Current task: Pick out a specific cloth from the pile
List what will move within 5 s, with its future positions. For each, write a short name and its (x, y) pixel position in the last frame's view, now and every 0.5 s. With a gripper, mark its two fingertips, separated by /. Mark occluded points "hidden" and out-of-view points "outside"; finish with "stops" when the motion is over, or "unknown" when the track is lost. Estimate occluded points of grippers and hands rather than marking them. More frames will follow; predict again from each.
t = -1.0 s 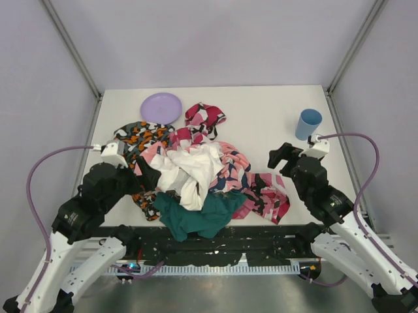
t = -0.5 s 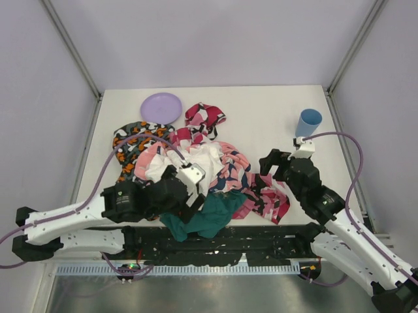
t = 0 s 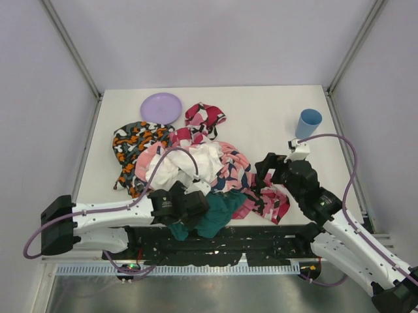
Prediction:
light blue cloth: hidden hidden (187, 189) (185, 187) (185, 186) (185, 186) (180, 177) (187, 167) (227, 127) (257, 91) (261, 88)
dark teal cloth: (199, 213) (209, 207) (209, 180) (192, 156) (188, 157) (186, 157) (186, 158) (182, 170) (183, 174) (187, 173) (187, 173)
white cloth: (186, 168) (191, 163) (186, 141) (180, 120) (180, 121) (179, 122) (172, 130) (165, 139) stops
orange and black camouflage cloth: (139, 160) (138, 160) (142, 166) (145, 175) (144, 175) (143, 176) (144, 178) (145, 184) (149, 191) stops
pink and navy patterned cloth: (216, 167) (219, 164) (222, 155) (213, 138) (212, 140) (212, 140) (212, 141) (209, 141) stops
left gripper: (188, 218)/(206, 211) (219, 204)/(221, 193) (196, 179)/(204, 166) (172, 161)/(181, 148) (168, 162)/(176, 150) (166, 164)/(174, 152) (163, 175)/(173, 163) (162, 184)/(169, 171) (166, 187)/(173, 175) (160, 157)/(173, 178) (153, 160)/(171, 177)
right gripper: (259, 179)/(273, 183) (259, 183)/(272, 183) (257, 181)/(269, 187) (215, 221)/(229, 230) (188, 222)/(203, 227) (178, 203)/(184, 207) (178, 180)/(183, 185) (179, 113)/(185, 119) (236, 44)/(241, 50) (269, 19)/(272, 24) (273, 16)/(276, 21)

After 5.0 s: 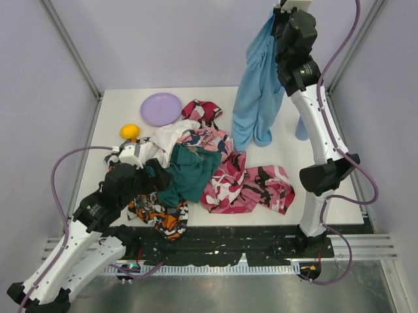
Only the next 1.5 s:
light blue cloth: (260, 88) (265, 86) (251, 117) (251, 117)
right gripper: (273, 14)/(276, 20) (267, 37)/(273, 41) (251, 101)/(267, 104) (285, 120)/(300, 128)

